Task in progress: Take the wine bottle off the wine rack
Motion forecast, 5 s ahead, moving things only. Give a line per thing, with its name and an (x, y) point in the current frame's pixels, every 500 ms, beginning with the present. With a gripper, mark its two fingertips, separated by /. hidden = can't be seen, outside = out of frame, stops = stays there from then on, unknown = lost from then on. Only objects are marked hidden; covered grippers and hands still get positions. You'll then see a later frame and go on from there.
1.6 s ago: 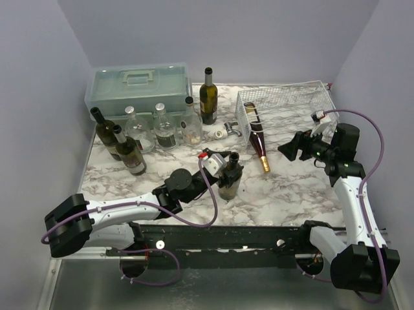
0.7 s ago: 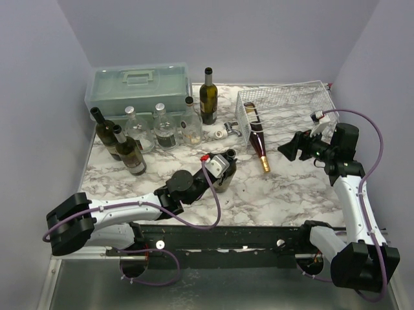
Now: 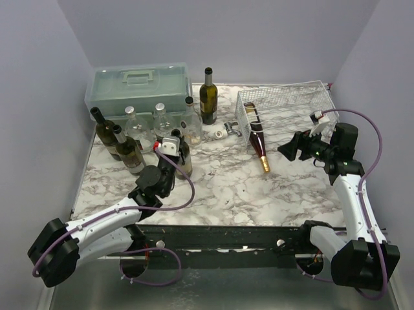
dark green wine bottle: (182, 157) (170, 152) (161, 149) stops
robot's left gripper: (176, 134)/(183, 135) (156, 127)/(164, 127) (151, 125)/(159, 125) (141, 123)/(161, 121) (136, 130)/(162, 128) (138, 139)/(163, 139) (168, 146)/(189, 153) (191, 144)/(208, 158) (194, 146)/(210, 162) stops
robot's right gripper: (279, 148)/(292, 144) (279, 148)/(292, 144) (279, 148)/(292, 144) (279, 148)/(292, 144) (279, 148)/(292, 144) (279, 149)/(291, 144) (278, 152)/(290, 147) (276, 154)/(288, 149) (259, 159)/(271, 153) (254, 158)/(268, 155) (253, 159)/(266, 159)

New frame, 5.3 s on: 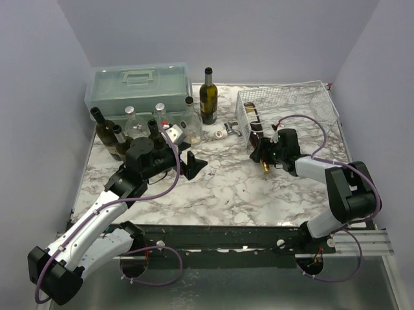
red wine bottle with gold foil: (256, 133) (256, 133) (256, 133) (256, 133) (256, 133) (256, 133) (256, 134) (257, 136) (259, 138) (260, 141) (262, 146)
robot's right gripper: (251, 156)/(264, 157) (250, 153)/(263, 155) (251, 153)/(262, 156) (253, 157)/(263, 159) (253, 156)/(262, 158) (255, 158)/(259, 159) (255, 158)/(260, 159) (257, 160)/(262, 160) (258, 161)/(264, 162) (262, 165)/(267, 165) (265, 169)/(270, 170)

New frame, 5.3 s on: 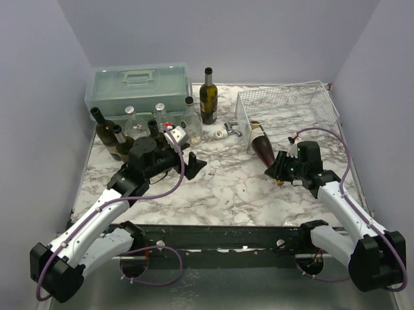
red wine bottle with gold foil: (264, 149) (267, 155) (270, 160) (273, 161) (272, 165) (271, 170) (269, 173) (264, 172) (263, 172) stops
robot's left gripper: (190, 145)/(206, 162) (190, 145)/(206, 162) (190, 146)/(206, 162) (190, 146)/(206, 163) (193, 148)/(208, 165) (201, 157)/(211, 178) (220, 178)/(222, 206) (259, 173)/(259, 199) (274, 165)/(276, 190) (275, 165)/(277, 184) (274, 168)/(275, 182)
robot's right gripper: (267, 172)/(272, 172) (270, 176)/(275, 177) (273, 182)/(279, 183) (276, 182)/(282, 184) (278, 189)/(284, 190) (280, 190)/(286, 191) (277, 193)/(283, 194) (272, 190)/(278, 191) stops

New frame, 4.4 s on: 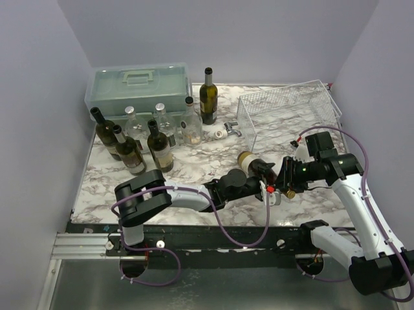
red wine bottle with gold foil: (263, 172) (260, 171) (258, 170) (253, 169) (244, 165) (236, 160) (227, 154) (218, 147) (208, 141) (202, 140) (201, 139)
robot's left gripper: (275, 165)/(277, 185) (274, 168)/(275, 182) (271, 166)/(273, 180) (264, 165)/(266, 179) (253, 160)/(258, 174) (241, 149)/(248, 162) (231, 141)/(239, 153) (220, 132)/(229, 142) (208, 126)/(218, 134) (200, 123)/(211, 130) (197, 123)/(209, 128)
robot's right gripper: (272, 189)/(277, 190) (271, 189)/(277, 190) (266, 181)/(277, 183) (265, 168)/(277, 169) (268, 150)/(282, 150) (264, 142)/(278, 142) (259, 145)/(272, 145) (260, 148)/(273, 146) (262, 147)/(274, 145) stops

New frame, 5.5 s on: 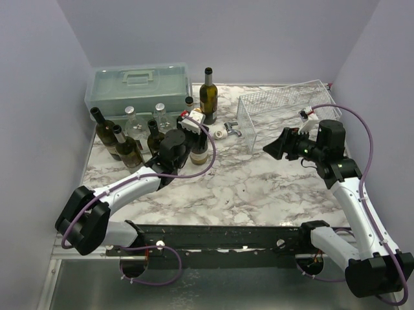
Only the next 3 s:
robot's left gripper: (194, 122)/(207, 127) (187, 102)/(209, 110) (181, 108)/(205, 119) (183, 143)/(201, 158) (183, 166)/(199, 181) (178, 165)/(195, 181) (177, 165)/(194, 180)
robot's right gripper: (265, 147)/(277, 146) (265, 147)/(277, 146) (264, 152)/(277, 147) (271, 147)/(289, 139) (289, 135)/(310, 134) (289, 139)/(311, 137) (294, 135)/(315, 138)

